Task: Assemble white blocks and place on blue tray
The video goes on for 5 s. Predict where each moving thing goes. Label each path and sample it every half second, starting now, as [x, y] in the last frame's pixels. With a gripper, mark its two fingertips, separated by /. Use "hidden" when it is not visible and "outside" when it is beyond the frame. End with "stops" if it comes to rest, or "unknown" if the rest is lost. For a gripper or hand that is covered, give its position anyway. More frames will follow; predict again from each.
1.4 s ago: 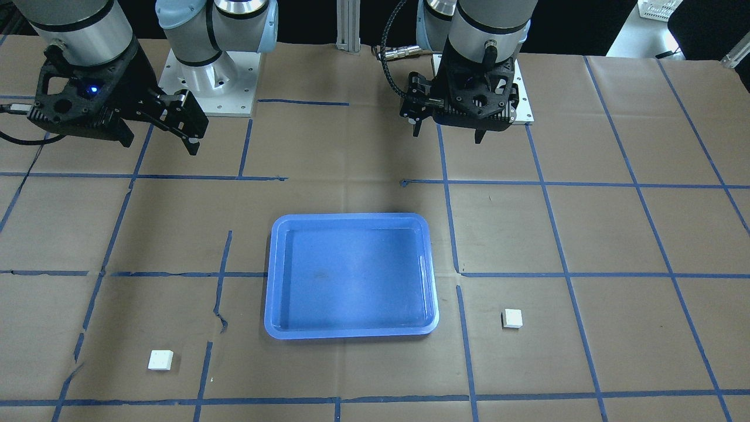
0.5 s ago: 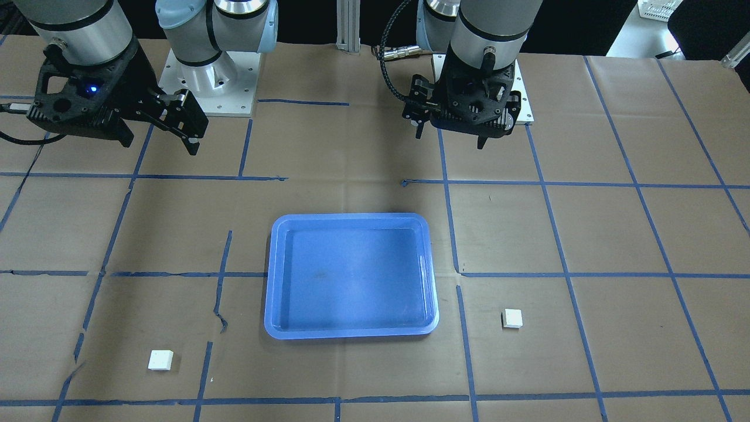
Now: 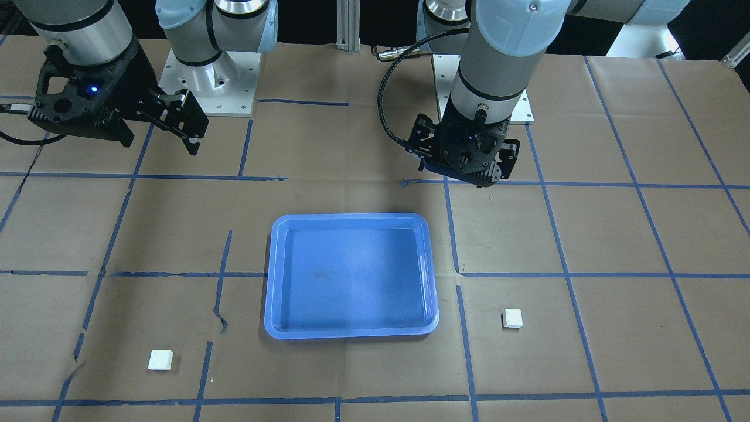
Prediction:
robot's left gripper: [477, 180]/[424, 165] [499, 217]/[447, 206] [525, 271]/[476, 265] [541, 321]/[495, 314] [533, 330]/[490, 324] [532, 329]/[493, 323] [526, 323]/[495, 317] [519, 320]/[499, 315] [517, 309]/[502, 301] [484, 300]/[473, 285] [416, 287]/[412, 270]
robot's right gripper: [195, 151]/[134, 143] [193, 149]/[130, 146] [190, 147]/[124, 160] [183, 151]/[124, 183] [163, 185]/[130, 235] [128, 227]/[104, 285] [88, 261]/[74, 319] [102, 286]/[90, 343] [130, 307]/[120, 360] [146, 328]/[132, 379] [159, 334]/[145, 383]

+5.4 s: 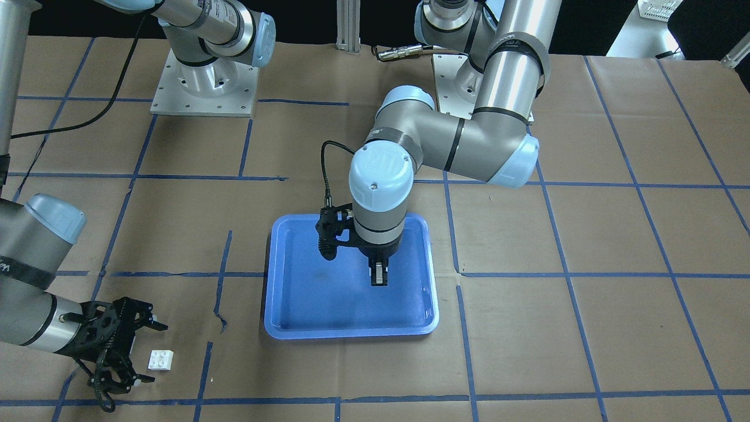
small white block: [161, 360] [161, 360] [159, 360] [146, 349] [135, 331] [148, 283] [201, 261] [269, 248] [303, 248] [317, 256] [330, 264]
robot's left gripper: [366, 271]/[366, 255] [353, 270]/[354, 255] [351, 270]/[352, 255] [352, 272]/[354, 247] [354, 268]/[355, 240] [376, 217]/[373, 186] [436, 153]/[418, 115] [477, 124]/[428, 103] [513, 127]/[457, 122] [521, 114]/[464, 106] [533, 105]/[475, 95]
robot's right gripper: [165, 331]/[152, 378] [164, 341]/[153, 377] [161, 352]/[156, 370] [147, 354]/[141, 373] [135, 325]/[129, 345] [145, 281]/[138, 300] [200, 233]/[196, 251] [270, 230]/[267, 246] [313, 244]/[310, 259] [321, 255]/[318, 269] [331, 259]/[329, 273]

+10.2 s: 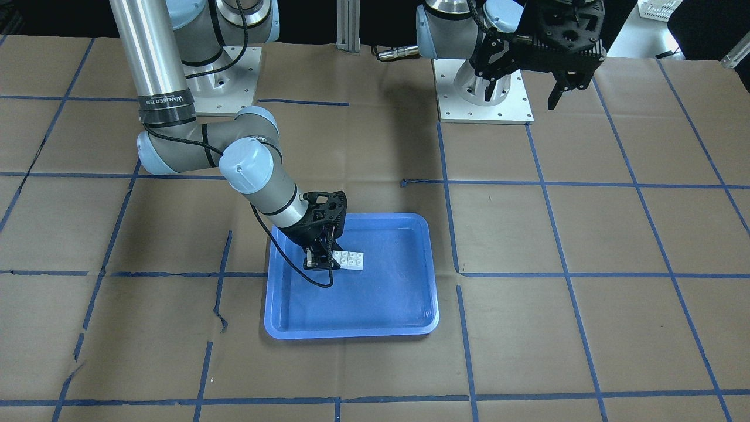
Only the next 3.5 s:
robot's right gripper: [339, 253]/[337, 266] [339, 252]/[337, 268] [340, 246]/[336, 271] [335, 242]/[328, 278] [317, 233]/[305, 273] [278, 208]/[243, 244] [232, 185]/[177, 197] [209, 172]/[150, 171]

